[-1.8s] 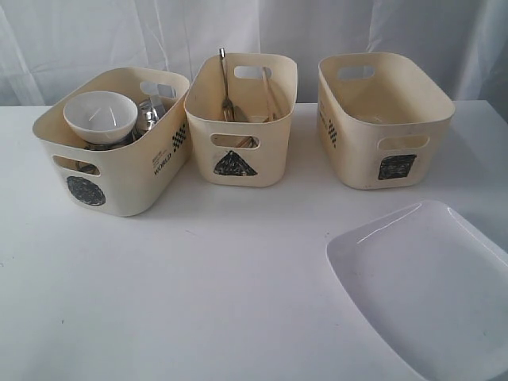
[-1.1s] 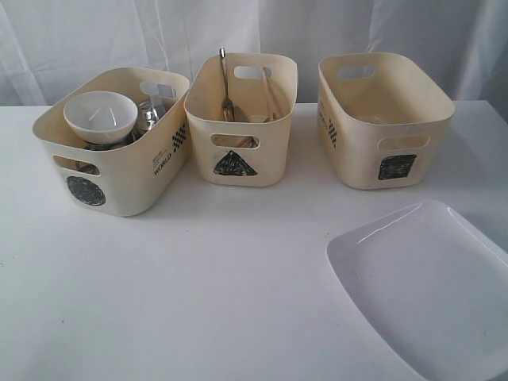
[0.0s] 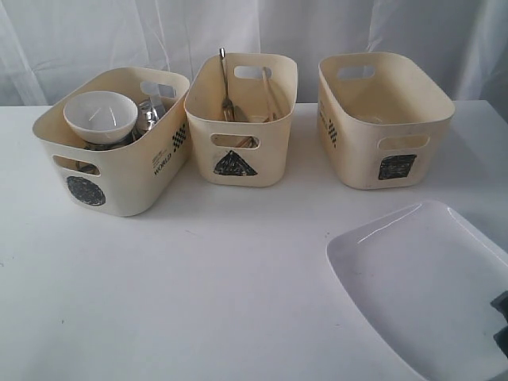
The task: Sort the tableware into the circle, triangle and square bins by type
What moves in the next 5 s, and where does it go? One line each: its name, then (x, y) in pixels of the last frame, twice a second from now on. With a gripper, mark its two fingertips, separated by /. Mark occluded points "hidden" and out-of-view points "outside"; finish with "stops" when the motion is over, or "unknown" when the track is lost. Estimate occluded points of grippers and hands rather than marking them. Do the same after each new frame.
white square plate: (435, 289) (435, 289) (422, 288) (409, 285) (398, 278) (392, 265) (397, 245) (405, 211) (416, 150) (426, 98) (431, 61)
robot's right gripper: (499, 335)/outside (475, 328)/outside (461, 339)/(495, 375) (464, 353)/(474, 362) (486, 309)/(489, 311) (483, 273)/(486, 275) (491, 234)/(494, 235) (506, 194)/outside outside outside outside

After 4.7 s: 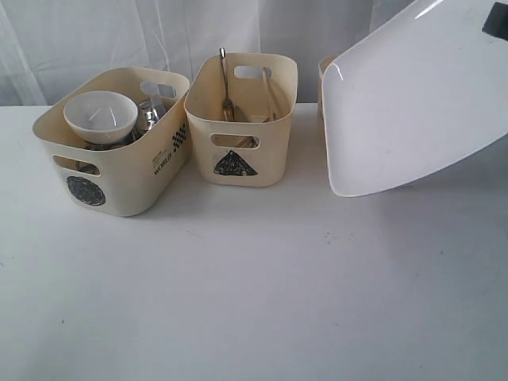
white square plate: (429, 84) (432, 46) (434, 8) (437, 9) (419, 44) (402, 64) (392, 75) (405, 97) stops
robot's right gripper: outside outside outside outside outside (444, 5)/(447, 5) (427, 23)/(430, 22) (422, 24)/(444, 18) outside outside outside

